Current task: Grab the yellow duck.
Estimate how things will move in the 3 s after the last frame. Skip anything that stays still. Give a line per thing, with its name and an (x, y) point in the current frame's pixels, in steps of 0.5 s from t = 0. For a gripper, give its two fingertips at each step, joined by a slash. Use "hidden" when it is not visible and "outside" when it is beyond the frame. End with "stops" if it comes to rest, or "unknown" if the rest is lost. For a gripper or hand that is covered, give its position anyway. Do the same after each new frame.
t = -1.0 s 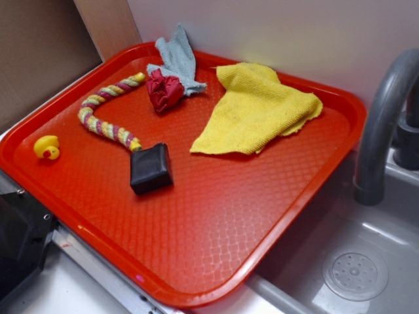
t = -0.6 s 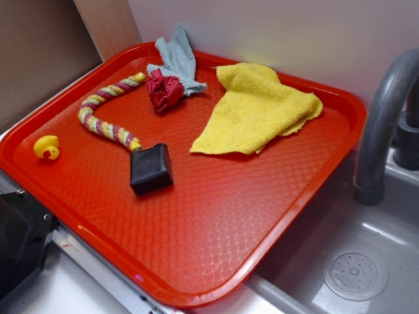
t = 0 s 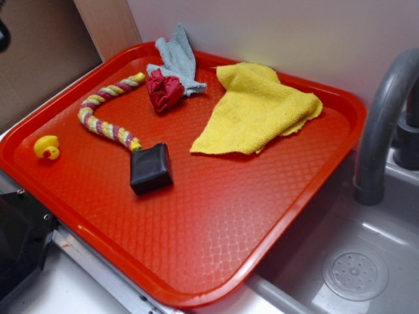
robot's right gripper: outside/(11, 37) (15, 60)/(41, 72) (30, 81)/(55, 96) (38, 113)/(62, 133) (40, 133)/(65, 156) (47, 137)/(67, 158) (49, 140)/(65, 155)

